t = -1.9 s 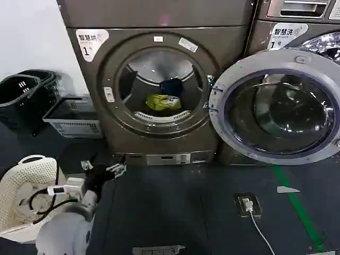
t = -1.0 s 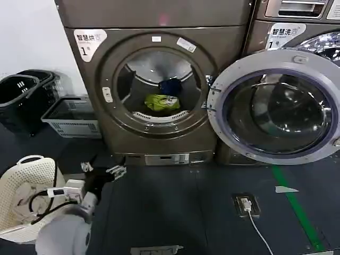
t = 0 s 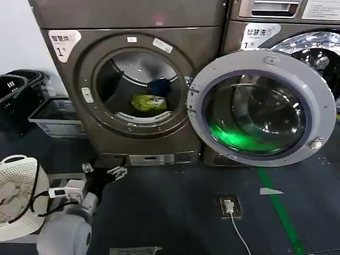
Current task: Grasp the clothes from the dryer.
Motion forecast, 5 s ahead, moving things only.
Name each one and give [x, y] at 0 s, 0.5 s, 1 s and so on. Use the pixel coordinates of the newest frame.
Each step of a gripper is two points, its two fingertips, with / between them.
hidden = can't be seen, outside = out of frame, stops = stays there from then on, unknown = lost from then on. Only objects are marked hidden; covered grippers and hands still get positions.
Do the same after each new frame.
yellow-green garment: [149, 103] [144, 103] [142, 104] [142, 107] [142, 112] [142, 116] [142, 121] [142, 127] [141, 135] [141, 142] [139, 149]

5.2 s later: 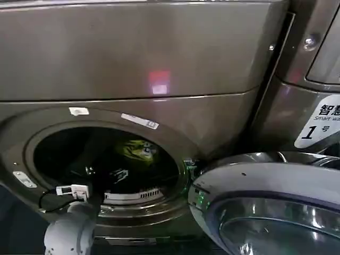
yellow-green garment: [139, 152] [139, 151] [139, 151] [139, 151] [139, 151] [139, 151] [139, 151] [138, 152] [137, 152] [140, 136] [140, 128]
robot's left gripper: [115, 156]/[135, 158] [123, 140]/[140, 142] [128, 123]/[144, 125] [132, 115]/[146, 121] [149, 119]/[154, 133] [146, 141]/[143, 156] [142, 144]/[138, 158] [144, 155]/[144, 155] [142, 160]/[142, 160] [156, 119]/[156, 119] [144, 103]/[144, 103]

